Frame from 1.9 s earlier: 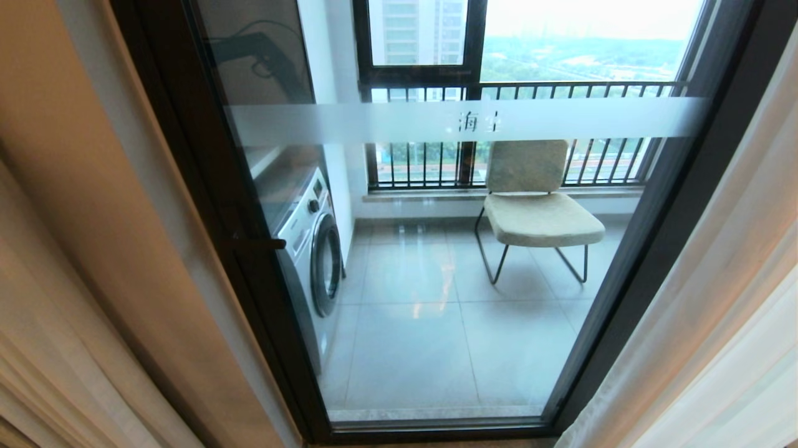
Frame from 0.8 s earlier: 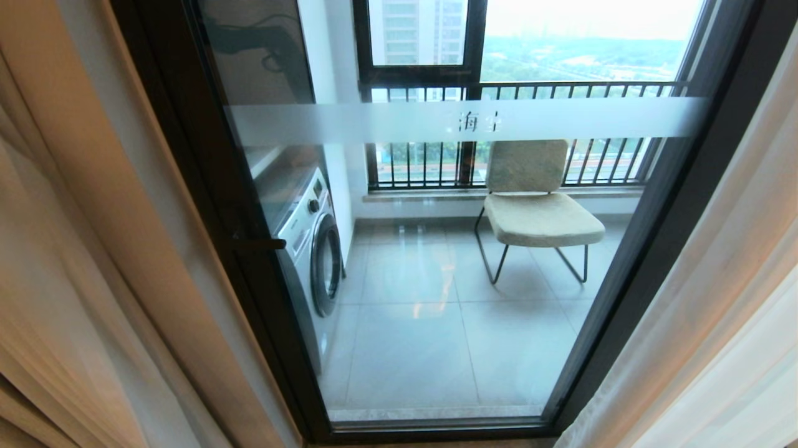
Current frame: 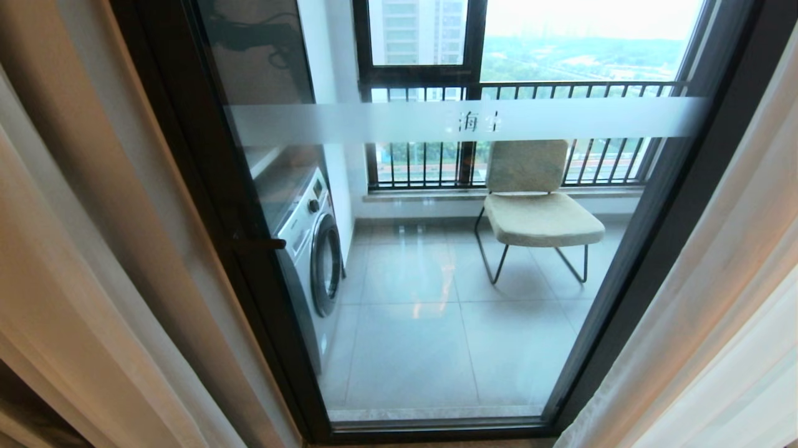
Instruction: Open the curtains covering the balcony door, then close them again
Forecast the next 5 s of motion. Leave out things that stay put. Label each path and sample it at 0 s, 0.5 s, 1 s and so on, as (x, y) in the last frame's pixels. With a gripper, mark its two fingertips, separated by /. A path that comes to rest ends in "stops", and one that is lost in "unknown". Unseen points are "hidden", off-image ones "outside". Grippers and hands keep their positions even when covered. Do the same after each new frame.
sheer white curtain: (75, 292) (82, 269) (90, 255) stops
robot's left gripper: outside outside outside outside outside outside (106, 298)/(108, 298) (90, 433)/(92, 433) outside outside outside

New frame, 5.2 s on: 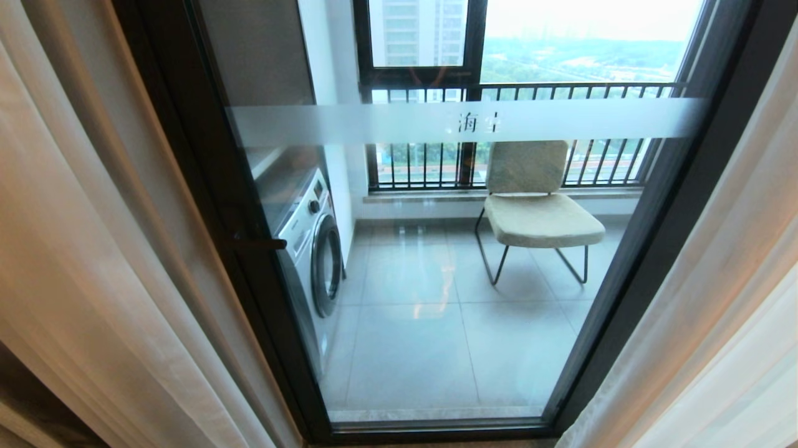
sheer white curtain: (94, 255) (94, 255) (94, 255) (94, 255) (92, 260) (82, 296) (71, 333) (64, 349) stops
sheer white curtain: (721, 311) (721, 311) (721, 311) (721, 311) (719, 308) (703, 282) (687, 256) (673, 244) stops

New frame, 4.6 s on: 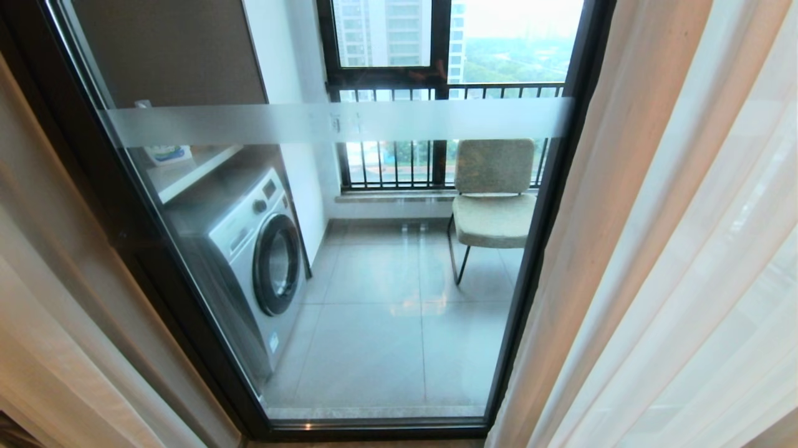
robot's right gripper: outside outside outside outside outside outside (788, 175)/outside (692, 153)/(746, 131) (637, 124)/(697, 108) (607, 105)/(668, 92) (602, 101)/(641, 93)

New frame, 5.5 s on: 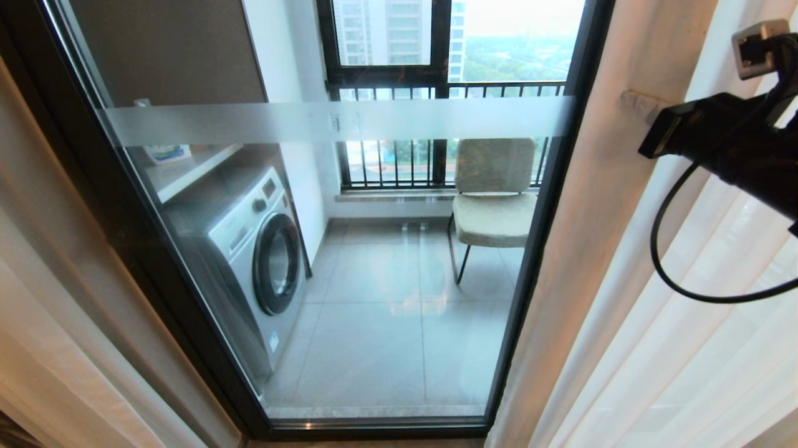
sheer white curtain: (62, 351) (62, 351) (62, 351) (62, 351) (62, 351) (61, 354) (56, 364) (49, 377) (42, 392) (36, 404) (30, 415)
sheer white curtain: (671, 243) (674, 244) (685, 248) (695, 251) (695, 251) (693, 251) (687, 251) stops
robot's right gripper: (622, 99)/(624, 99) (637, 94)/(639, 94) (672, 88)/(674, 88) (700, 85)/(702, 84) (700, 86)/(702, 86) (698, 89)/(700, 89) (696, 92)/(698, 92) (694, 98)/(696, 98) (702, 94)/(704, 94) (709, 94)/(711, 94) (721, 95)/(723, 95)

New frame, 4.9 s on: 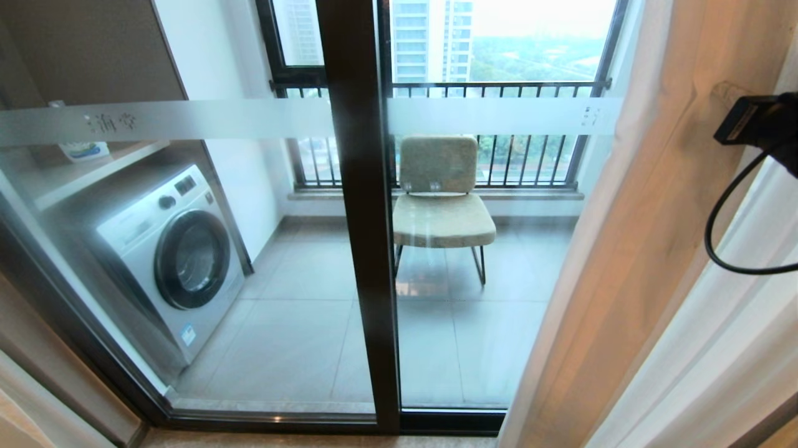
sheer white curtain: (31, 413) (25, 421) (19, 428) (15, 433) (9, 439) (4, 444) hidden hidden hidden hidden hidden
sheer white curtain: (686, 249) (688, 251) (688, 251) (687, 249) (683, 239) (681, 237) (679, 232) (681, 230) (691, 233) (700, 241) (708, 250)
robot's right gripper: (717, 94)/(720, 94) (725, 96)/(728, 95) (725, 97)/(727, 97) (735, 96)/(737, 96) (751, 91)/(753, 91) (753, 96)/(755, 96) (757, 96)/(759, 96) (781, 92)/(783, 92) outside outside outside

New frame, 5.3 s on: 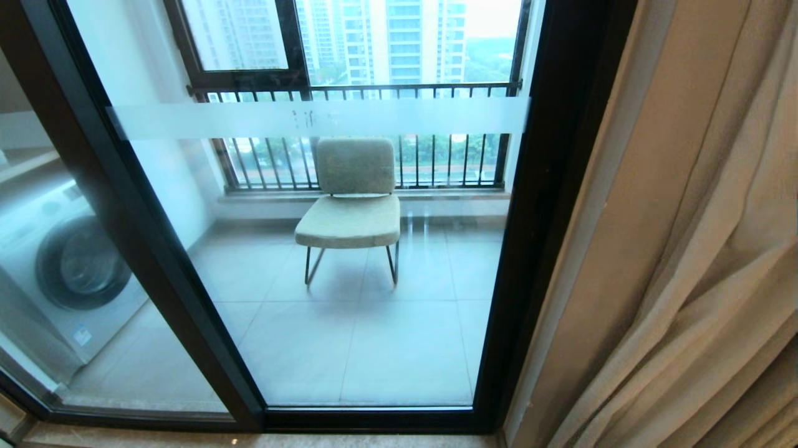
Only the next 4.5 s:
sheer white curtain: (713, 255) (700, 246) (686, 236) (666, 223) (658, 212) (655, 208) stops

